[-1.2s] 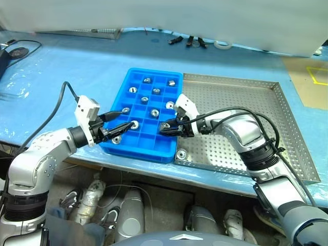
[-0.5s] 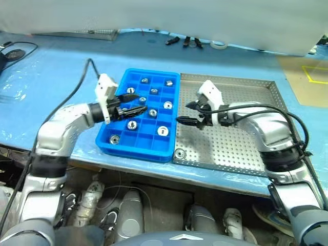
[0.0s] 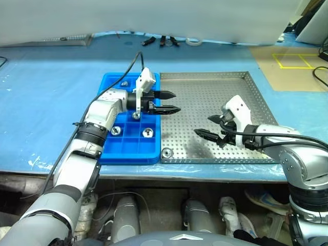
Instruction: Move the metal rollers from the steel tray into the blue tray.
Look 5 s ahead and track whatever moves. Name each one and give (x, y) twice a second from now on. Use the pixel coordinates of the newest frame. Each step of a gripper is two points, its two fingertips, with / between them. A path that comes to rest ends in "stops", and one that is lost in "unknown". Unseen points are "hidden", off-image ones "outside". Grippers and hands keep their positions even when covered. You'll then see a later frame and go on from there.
metal roller: (167, 153) (167, 153) (172, 153) (171, 153) (171, 153) (171, 147) (170, 143) (169, 142) (168, 142) (170, 142) (175, 141)
left gripper: (176, 95)/(181, 109) (163, 105)/(166, 119) (153, 118)/(155, 134) (151, 120)/(152, 136) (152, 120)/(153, 137) (153, 119)/(155, 135) (154, 117)/(156, 133) (154, 116)/(156, 132) (152, 116)/(155, 131) stops
right gripper: (207, 118)/(194, 130) (191, 129)/(179, 141) (181, 137)/(171, 151) (181, 142)/(171, 154) (174, 145)/(170, 152) (175, 148)/(174, 151) (185, 132)/(184, 135) (185, 127)/(183, 140) (176, 130)/(174, 151) (172, 131)/(172, 150) (174, 133)/(175, 147)

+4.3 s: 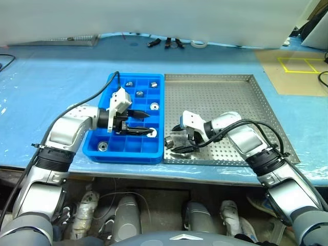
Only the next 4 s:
metal roller: (151, 133) (151, 133) (151, 133) (152, 132) (154, 132) hidden hidden hidden (160, 128)
metal roller: (169, 142) (173, 141) (177, 140) (169, 134) (147, 131) (141, 129) (141, 139) (143, 144) (142, 144)
left gripper: (150, 115)/(153, 131) (151, 116)/(154, 131) (151, 116)/(154, 131) (143, 112)/(147, 127) (121, 108)/(129, 123) (109, 112)/(119, 126) (114, 110)/(124, 124) (119, 106)/(128, 120) (140, 90)/(150, 101)
right gripper: (171, 130)/(171, 151) (173, 132)/(174, 148) (175, 134)/(177, 146) (167, 129)/(169, 140) (144, 125)/(146, 137) (141, 122)/(141, 135) (138, 132)/(140, 145) (147, 120)/(146, 136) (196, 84)/(186, 95)

